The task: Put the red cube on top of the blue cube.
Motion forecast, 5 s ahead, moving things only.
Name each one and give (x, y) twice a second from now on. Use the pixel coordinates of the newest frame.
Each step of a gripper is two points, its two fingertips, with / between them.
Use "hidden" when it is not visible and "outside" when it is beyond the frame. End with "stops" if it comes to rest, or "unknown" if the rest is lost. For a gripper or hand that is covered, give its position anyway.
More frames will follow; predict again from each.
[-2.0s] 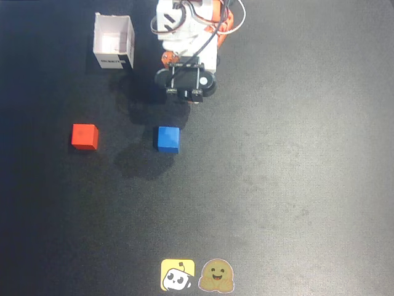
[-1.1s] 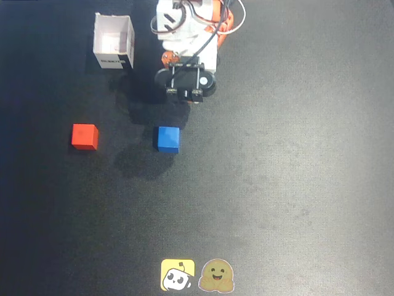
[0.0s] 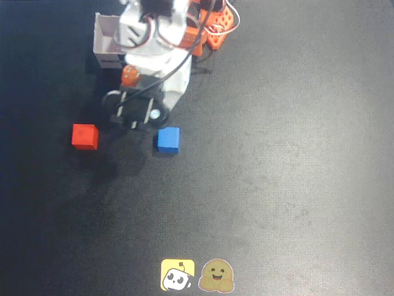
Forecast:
red cube: (85, 137) (85, 137) hidden (85, 137) (85, 137) (85, 137) (85, 137) (85, 135) (86, 132) (87, 127) (91, 122)
gripper: (161, 118)/(130, 109) (132, 126)/(100, 116) (104, 130)/(73, 121) (97, 133)/(67, 126) (97, 136)/(69, 130) (98, 138)/(70, 133) (98, 139)/(73, 133) (97, 140)/(79, 136) (97, 140)/(80, 136) (99, 130)/(82, 125) (103, 131)/(84, 125)

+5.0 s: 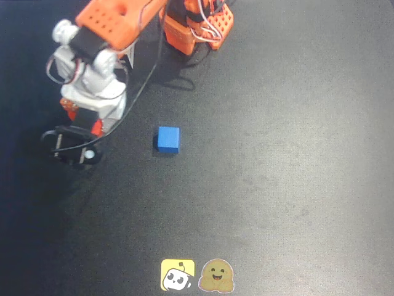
red cube: (91, 122) (118, 118) (150, 120) (158, 119) (165, 121) (167, 127) (167, 129) (167, 129) (167, 129) hidden (167, 129)
gripper: (103, 131)/(84, 125) (129, 135)/(109, 131) (160, 138)/(141, 135) (170, 137)/(151, 134) (174, 135)/(156, 133) (177, 135)/(159, 132) (177, 133)/(160, 130) (177, 134)/(152, 130) (177, 134)/(151, 129) (174, 124)/(156, 121) (175, 100)/(175, 100)

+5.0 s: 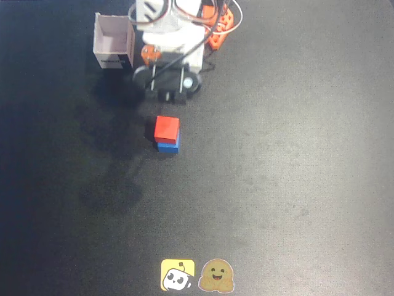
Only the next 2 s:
gripper: (175, 100)/(175, 100) (181, 86)/(181, 86) (184, 103)/(184, 103) (186, 115)/(186, 115) (189, 105)/(189, 105)

